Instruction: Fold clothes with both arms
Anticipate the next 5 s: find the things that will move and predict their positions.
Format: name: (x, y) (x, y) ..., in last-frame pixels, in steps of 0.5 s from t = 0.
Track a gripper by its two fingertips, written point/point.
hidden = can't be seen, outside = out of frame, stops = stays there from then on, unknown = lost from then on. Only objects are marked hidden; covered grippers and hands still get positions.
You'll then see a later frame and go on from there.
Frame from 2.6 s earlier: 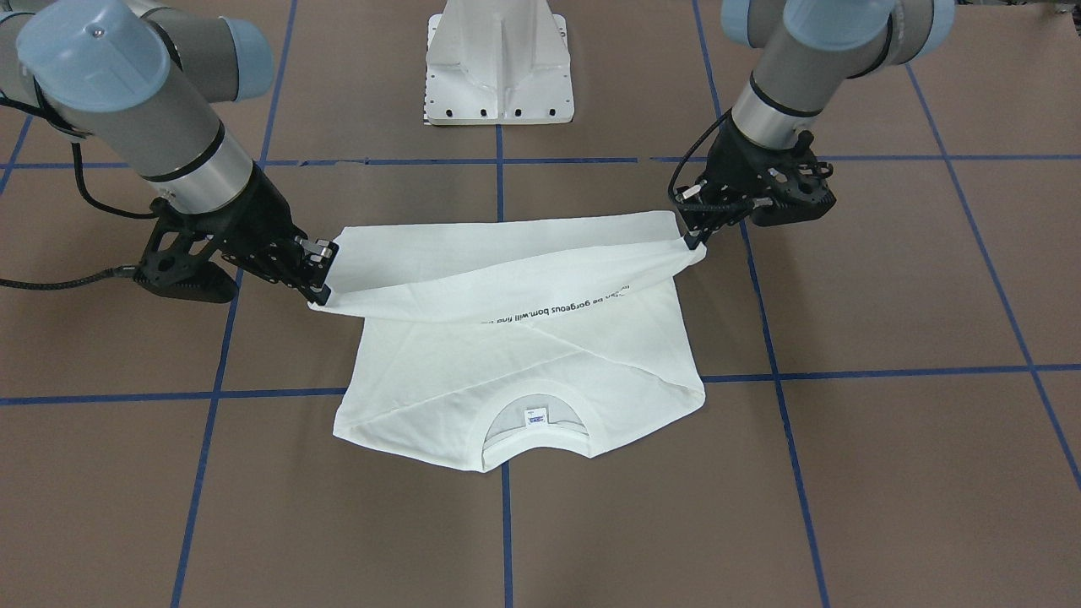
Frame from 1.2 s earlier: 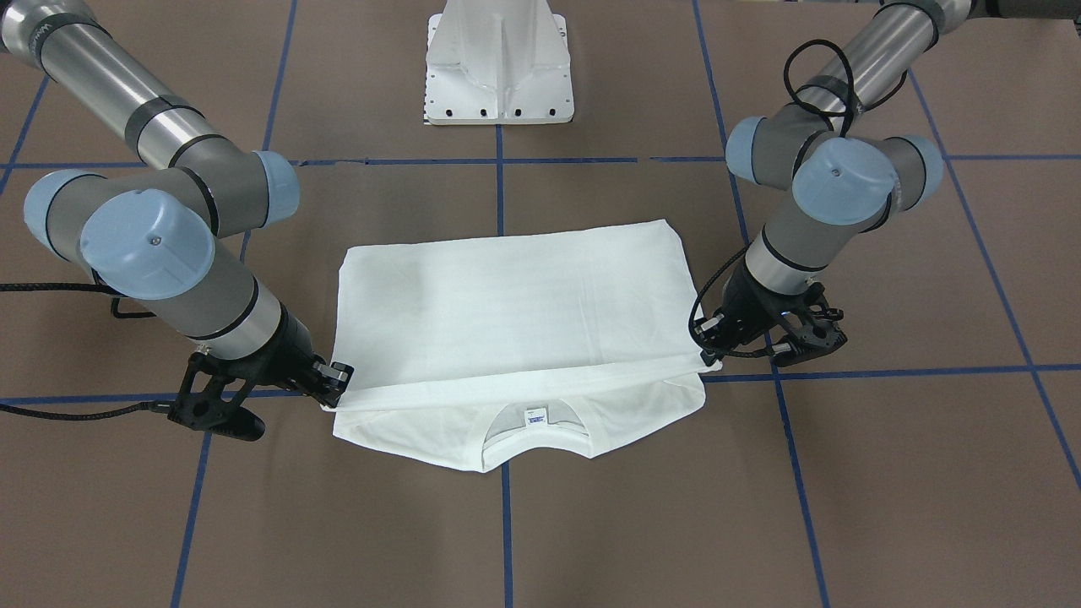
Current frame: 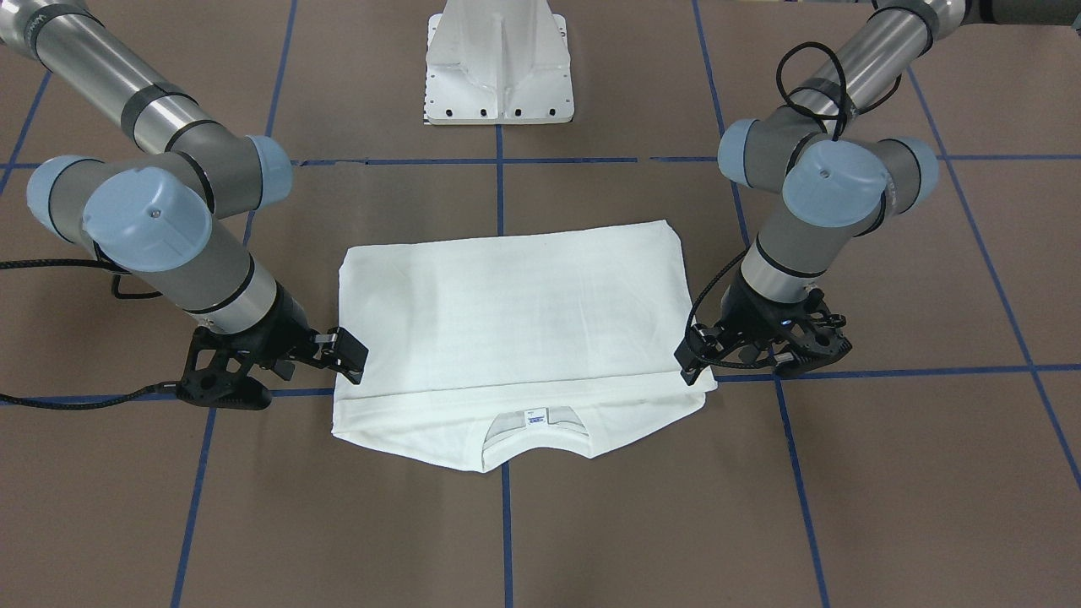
white T-shirt: (517, 339) (517, 339) (517, 339) (517, 339) (505, 334) (493, 328) (470, 313) (424, 276) (406, 246) (388, 215) (378, 199)
robot's left gripper: (738, 365)/(688, 379) (739, 337)/(683, 352) (738, 319)/(680, 335) (737, 318)/(679, 333) (736, 318)/(678, 333) (735, 318)/(677, 333) (732, 317)/(674, 331) (728, 311)/(669, 323) (724, 304)/(665, 315) (709, 294)/(649, 303) (636, 243)/(581, 250)
robot's right gripper: (357, 379)/(298, 375) (370, 300)/(312, 301) (383, 275)/(328, 274) (386, 263)/(332, 262) (375, 261)/(347, 260) (348, 247)/(348, 247) (311, 215)/(310, 215) (290, 132)/(289, 132) (300, 56)/(299, 56) (324, 47)/(304, 50) (358, 81)/(305, 88)

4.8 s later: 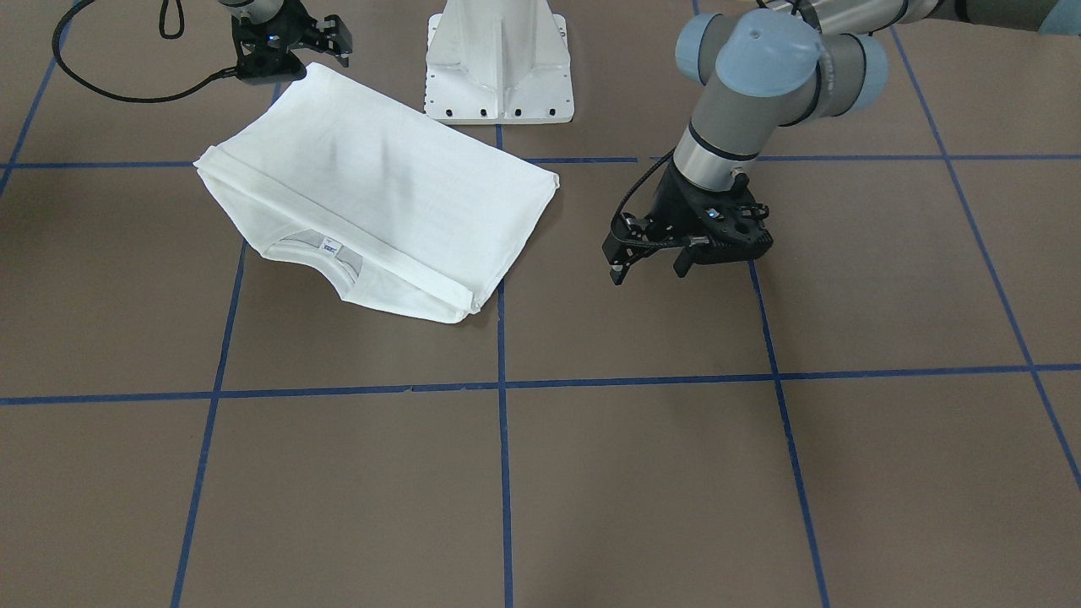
white T-shirt: (378, 199) (378, 199) (378, 199) (378, 199) (378, 199) (380, 200) (395, 210) (411, 221) (438, 264) (461, 301) (480, 334)
robot's left gripper: (675, 275)/(617, 281) (596, 204)/(547, 213) (576, 173)/(530, 184) (568, 166)/(526, 176) (559, 171)/(527, 178) (555, 180)/(530, 185) (544, 188)/(543, 188) (572, 230)/(571, 231) (604, 305)/(602, 306) (611, 397)/(609, 397) (602, 451)/(600, 451)
robot's right gripper: (344, 64)/(304, 69) (354, 100)/(300, 107) (352, 109)/(298, 118) (351, 114)/(296, 122) (349, 116)/(294, 124) (351, 120)/(297, 127) (348, 130)/(293, 136) (347, 133)/(292, 140) (347, 146)/(292, 151) (352, 154)/(296, 158) (352, 156)/(296, 161)

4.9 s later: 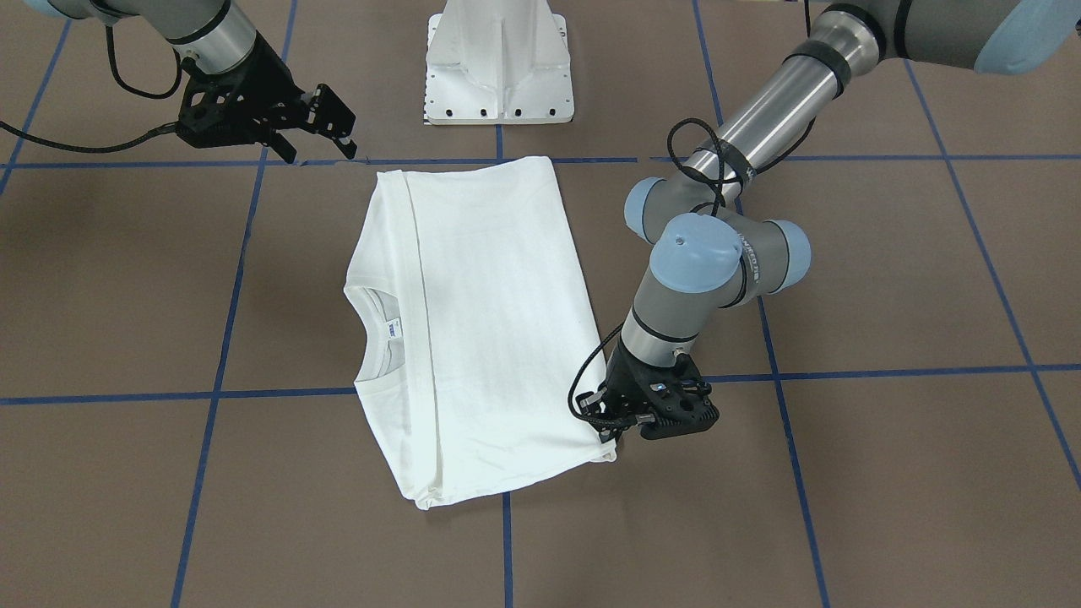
white T-shirt: (478, 329) (487, 354) stops
robot's left gripper: (606, 441)/(604, 442) (600, 478)/(596, 478) (646, 495)/(607, 499) (698, 431)/(639, 436) (721, 336)/(659, 337) (707, 294)/(645, 292) (703, 290)/(641, 288) (698, 290)/(637, 288) stops
robot's right gripper: (352, 156)/(296, 160) (358, 160)/(302, 165) (363, 193)/(306, 196) (387, 210)/(323, 211) (428, 230)/(366, 231) (446, 211)/(389, 215) (441, 196)/(386, 202) (435, 195)/(381, 202) (434, 194)/(381, 202) (432, 196)/(379, 204) (422, 203)/(368, 211)

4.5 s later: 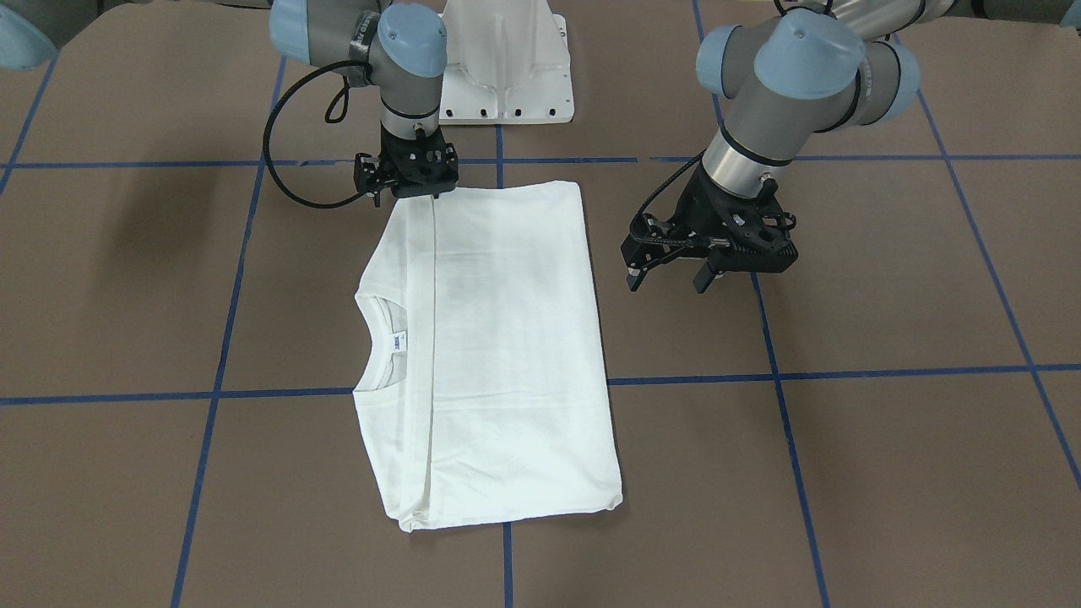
robot's right gripper: (432, 196)/(379, 204) (422, 203)/(369, 211) (390, 209)/(334, 216) (377, 198)/(319, 206) (419, 201)/(362, 214) (434, 215)/(379, 227) (432, 218)/(379, 229) (430, 219)/(377, 230) (429, 218)/(377, 229) (425, 219)/(372, 230) (405, 228)/(350, 239)

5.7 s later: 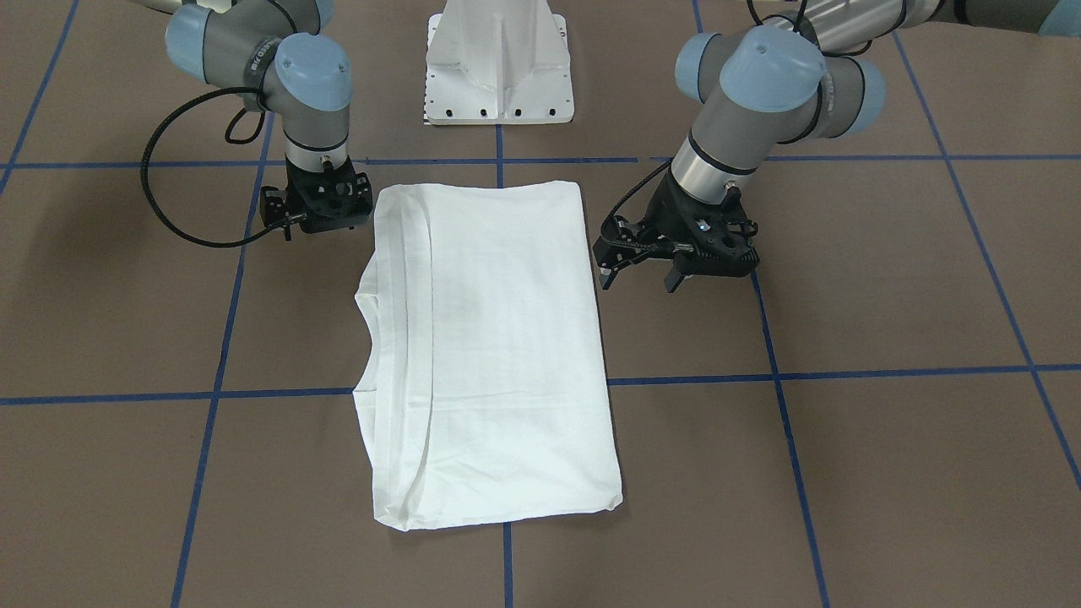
robot's left gripper: (664, 289)/(604, 285) (662, 288)/(602, 284) (665, 288)/(605, 285) (667, 291)/(608, 289) (664, 294)/(606, 292) (660, 294)/(602, 291) (659, 294)/(600, 291) (649, 284)/(592, 283) (626, 239)/(575, 244) (593, 186)/(546, 192) (590, 189)/(547, 197)
robot's right gripper: (349, 227)/(292, 237) (401, 217)/(345, 231) (427, 214)/(375, 230) (429, 217)/(378, 234) (416, 223)/(364, 238) (389, 226)/(335, 239) (359, 224)/(303, 236) (378, 211)/(318, 225) (395, 191)/(334, 207) (390, 193)/(327, 208) (388, 196)/(325, 210)

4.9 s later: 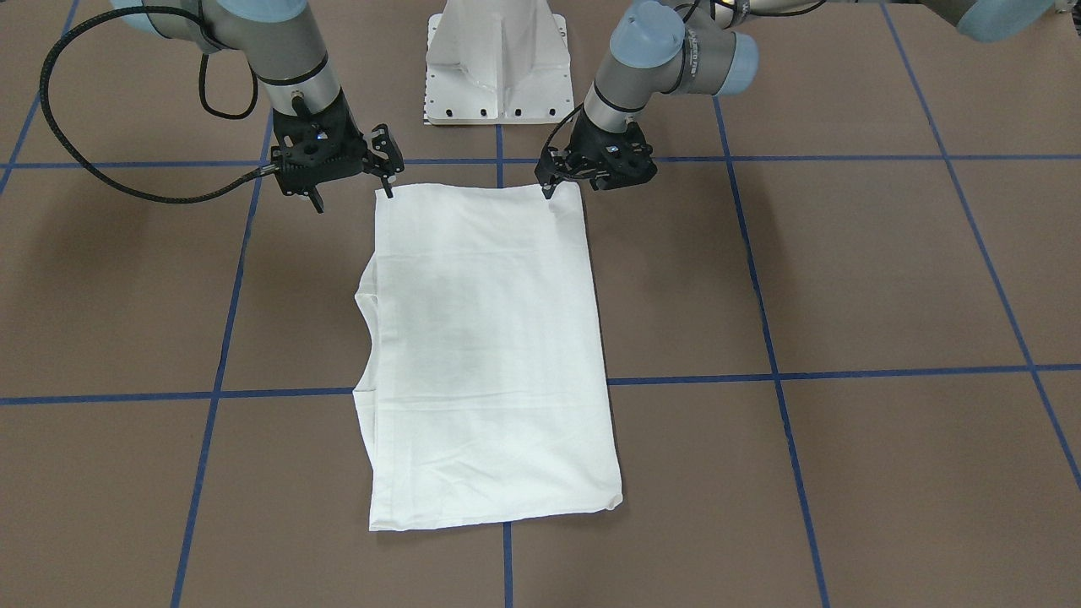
robot's left gripper: (590, 188)/(546, 196) (586, 191)/(548, 198) (577, 194)/(549, 199) (573, 194)/(549, 198) (563, 196)/(554, 197) stops
robot's right gripper: (388, 196)/(325, 209) (386, 198)/(322, 212) (385, 198)/(321, 211) (383, 198)/(320, 211) (384, 196)/(321, 210) (396, 193)/(335, 197) (421, 192)/(370, 175) (424, 197)/(381, 171) (432, 205)/(391, 178) stops

